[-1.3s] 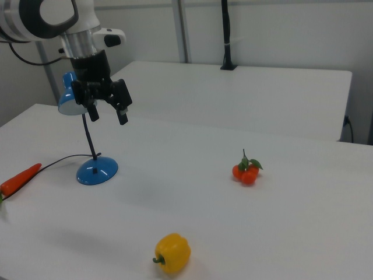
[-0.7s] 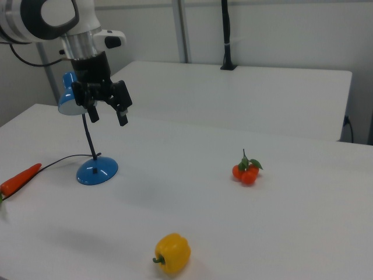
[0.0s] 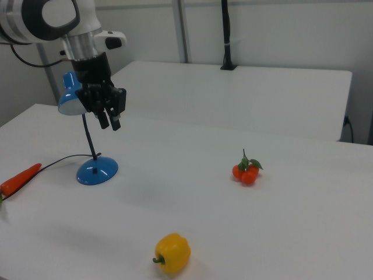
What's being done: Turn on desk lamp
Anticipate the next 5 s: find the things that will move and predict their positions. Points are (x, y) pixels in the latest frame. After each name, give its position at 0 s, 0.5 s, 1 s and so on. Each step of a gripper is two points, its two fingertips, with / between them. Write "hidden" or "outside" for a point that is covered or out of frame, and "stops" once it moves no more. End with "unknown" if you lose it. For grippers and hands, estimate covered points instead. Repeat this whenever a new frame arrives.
black two-finger gripper: (105, 127)/(116, 129) (108, 130)/(113, 130) (106, 142)/(109, 140) (101, 158)/(105, 157) (98, 171)/(101, 170) (97, 170)/(100, 168) (96, 169)/(99, 167) (94, 169)/(97, 167) (94, 170)/(97, 168) stops

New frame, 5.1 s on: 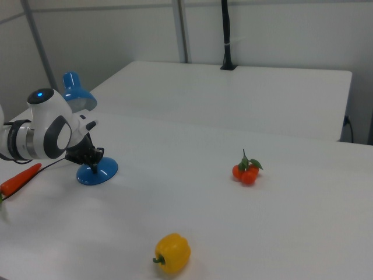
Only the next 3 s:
black two-finger gripper: (93, 171)/(96, 170) (95, 173)/(98, 172) (97, 174)/(101, 173) (100, 169)/(104, 168) (106, 145)/(110, 143) (109, 124)/(114, 123) (100, 122)/(114, 123)

